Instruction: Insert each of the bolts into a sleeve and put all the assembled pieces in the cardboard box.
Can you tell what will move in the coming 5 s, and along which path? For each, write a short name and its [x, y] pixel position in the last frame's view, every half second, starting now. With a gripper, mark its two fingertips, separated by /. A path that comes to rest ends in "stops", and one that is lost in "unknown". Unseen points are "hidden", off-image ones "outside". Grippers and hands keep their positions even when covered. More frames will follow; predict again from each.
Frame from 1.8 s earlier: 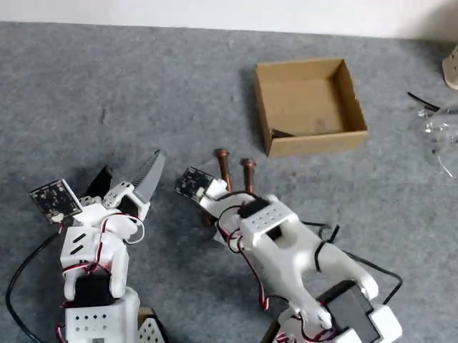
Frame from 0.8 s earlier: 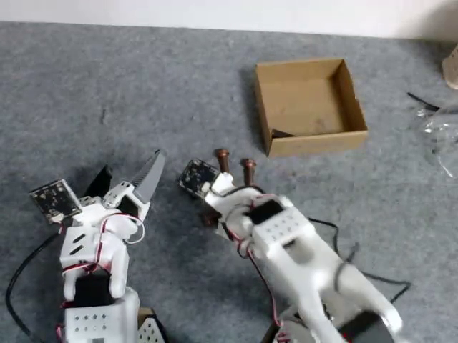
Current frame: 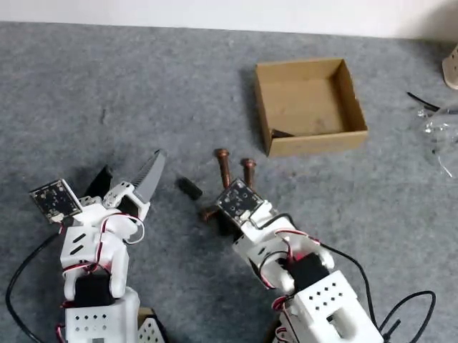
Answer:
left gripper: [109, 166]/[162, 151] [109, 166]/[162, 151] [109, 166]/[162, 150] [109, 166]/[163, 150] [114, 166]/[168, 151] [127, 165]/[181, 156] [140, 165]/[194, 161] [151, 168]/[206, 168] [161, 173]/[217, 177] [170, 178]/[228, 186] [173, 189]/[230, 192]
right gripper: [229, 222]/[248, 206] [230, 214]/[251, 202] [232, 215]/[248, 204] [233, 215]/[246, 206] [238, 214]/[249, 206] [251, 210]/[263, 203] [263, 206]/[277, 201] [268, 204]/[282, 199] stops

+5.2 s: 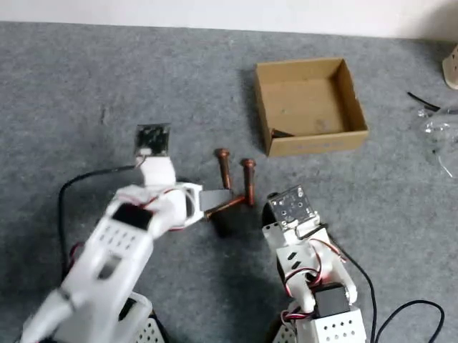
copper bolt: [225, 171] [225, 171] [225, 171] [225, 171] [225, 171] [225, 171] [224, 171] [222, 172] [220, 172] [206, 172] [201, 166]
left gripper: [174, 193]/[231, 194] [197, 182]/[253, 181] [213, 157]/[265, 159] [207, 161]/[240, 163] [211, 165]/[234, 167] [218, 166]/[234, 168] [218, 165]/[231, 166] [217, 165]/[229, 166] [216, 164]/[227, 165] [202, 160]/[213, 162] [196, 155]/[208, 157]

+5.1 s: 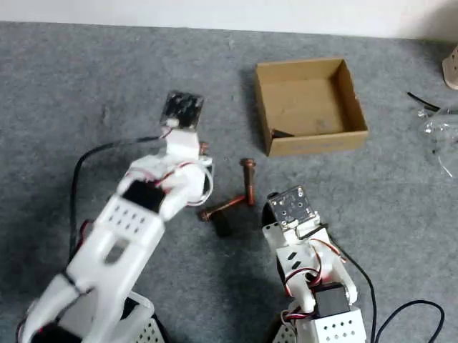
copper bolt: [202, 164] [193, 159] [156, 145] [152, 145] [159, 142] [170, 143] [193, 156] [208, 163] [211, 164] [216, 171] [222, 180]
black sleeve: [275, 203] [275, 202] [275, 200] [271, 196] [245, 192] [230, 190] [229, 191] [229, 193] stops
left gripper: [197, 154]/[209, 156] [190, 149]/[203, 152] [149, 139]/[164, 136] [145, 140]/[161, 136] [151, 136]/[168, 132] [158, 137]/[175, 133] [179, 147]/[196, 144] [193, 153]/[210, 151] [196, 155]/[213, 151] [202, 163]/[219, 160] [208, 172]/[226, 171]
right gripper: [268, 203]/[282, 199] [268, 202]/[282, 198] [267, 201]/[281, 196] [263, 196]/[277, 190] [236, 192]/[251, 183] [220, 190]/[235, 180] [219, 192]/[234, 182] [218, 194]/[234, 183] stops

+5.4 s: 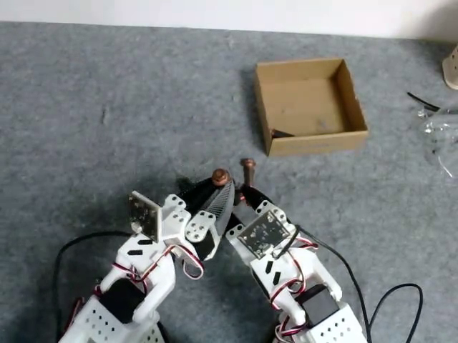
copper bolt: [227, 187] [228, 192] [233, 194] [250, 188] [268, 183] [283, 174] [288, 149] [292, 125] hidden hidden [301, 125]
black sleeve: [228, 195] [228, 195] [232, 194] [249, 189] [267, 185] [281, 181] hidden hidden hidden hidden [301, 123]
left gripper: [214, 179]/[232, 180] [213, 174]/[241, 182] [208, 170]/[241, 184] [184, 170]/[207, 179] [161, 170]/[174, 175] [142, 170]/[147, 172] [143, 172]/[148, 174] stops
right gripper: [220, 196]/[235, 185] [220, 196]/[235, 185] [223, 195]/[239, 184] [240, 189]/[256, 179] [256, 183]/[274, 174] [271, 174]/[289, 166] [279, 150]/[295, 144] [286, 126]/[301, 122] [298, 124]/[312, 122] [299, 124]/[318, 124] [302, 125]/[327, 125]

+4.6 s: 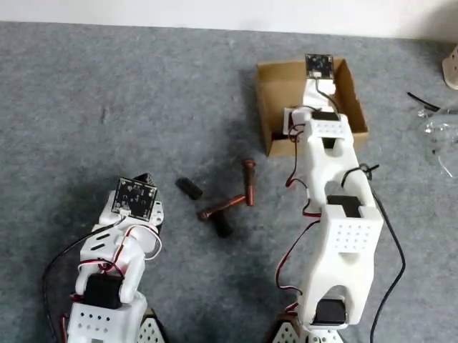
black sleeve: [221, 224] [221, 224] [221, 224] hidden hidden hidden hidden hidden [258, 197] [284, 191] [288, 185]
left gripper: [145, 174]/[150, 176] [145, 174]/[150, 176] [145, 174]/[150, 176] [139, 174]/[144, 176] [128, 174]/[133, 175] [119, 174]/[125, 175] [119, 174]/[125, 175] [119, 174]/[125, 175] [119, 174]/[125, 175] [134, 155]/[139, 157] [154, 171]/[159, 174]
right gripper: [298, 124]/[318, 124] [303, 126]/[329, 125] [273, 163]/[298, 157] [249, 190]/[272, 180] [229, 210]/[250, 198] [214, 226]/[232, 212] [217, 224]/[232, 213] [220, 222]/[231, 214] [250, 202]/[265, 195] [276, 194]/[291, 189] [279, 188]/[295, 183]

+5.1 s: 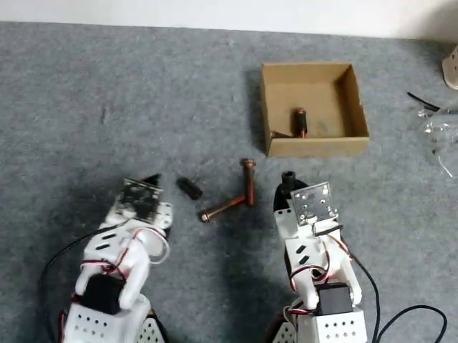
copper bolt: [249, 181] [249, 181] [249, 181] [249, 181] [244, 183] [237, 176] [229, 162] [221, 148] [209, 144] [200, 149] [205, 152]
copper bolt: [221, 208] [221, 208] [221, 208] [221, 208] hidden hidden hidden [210, 209] stops
black sleeve: [288, 184] [288, 184] [288, 184] [288, 184] [288, 183] [286, 183] [282, 184] [277, 185] [274, 185] [265, 187] [253, 189]
left gripper: [157, 174]/[162, 177] [194, 180]/[203, 182] [232, 180]/[248, 182] [237, 179]/[254, 180] [239, 177]/[251, 179] [233, 169]/[245, 171] [225, 156]/[238, 158] [217, 143]/[231, 144] [203, 139]/[220, 139] [189, 143]/[208, 142] [190, 145]/[208, 144]
right gripper: [280, 186]/[296, 182] [280, 186]/[296, 182] [280, 186]/[296, 182] [280, 186]/[296, 182] [280, 186]/[296, 181] [277, 186]/[294, 181] [273, 187]/[289, 182] [269, 188]/[285, 182] [266, 189]/[282, 182] [257, 190]/[273, 183] [245, 192]/[260, 184]

